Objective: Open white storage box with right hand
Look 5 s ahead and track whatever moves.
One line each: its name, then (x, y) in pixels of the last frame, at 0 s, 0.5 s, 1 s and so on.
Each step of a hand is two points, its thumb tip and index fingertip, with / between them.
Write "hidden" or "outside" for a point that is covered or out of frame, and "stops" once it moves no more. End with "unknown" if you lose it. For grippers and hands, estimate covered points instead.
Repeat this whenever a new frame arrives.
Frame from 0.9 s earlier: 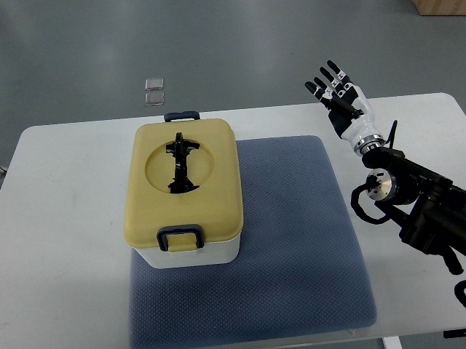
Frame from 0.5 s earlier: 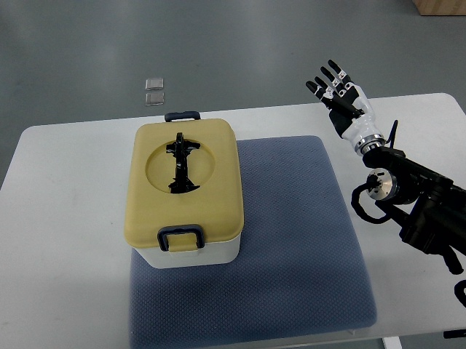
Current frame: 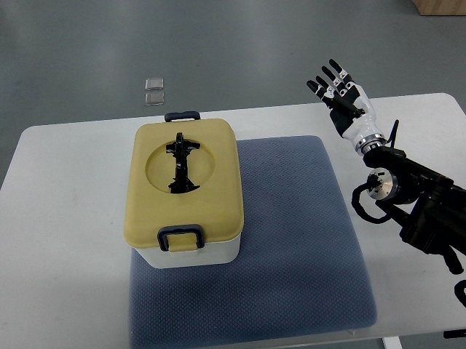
yellow lid with black handle: (183, 180) (183, 180) (183, 180) (183, 180) (183, 180) (183, 180) (183, 180) (182, 176) (177, 164) (172, 152) (273, 110)
white and black robot hand: (308, 83)/(317, 78) (295, 75)/(305, 67) (256, 63)/(264, 31) (209, 124)/(139, 80) (202, 156)/(125, 142) (197, 161)/(140, 154) (193, 166)/(154, 165) (189, 162)/(161, 167) (185, 147)/(159, 153) (180, 131)/(157, 139) (285, 91)/(264, 90)

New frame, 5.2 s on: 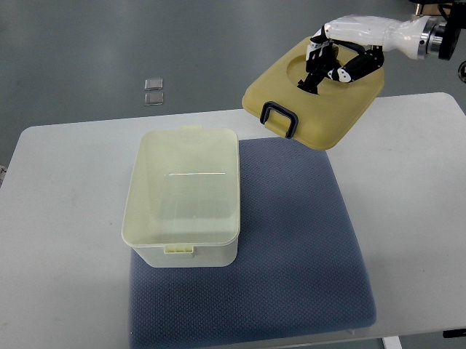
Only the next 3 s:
yellow lid with black handle: (315, 92) (322, 142) (304, 172) (297, 185) stops
white and black robot hand: (330, 75)/(310, 70) (338, 128)/(320, 122) (315, 163)/(297, 155) (303, 186)/(271, 143) (304, 122)/(307, 81) (334, 60)/(344, 47) (331, 67)/(338, 62)

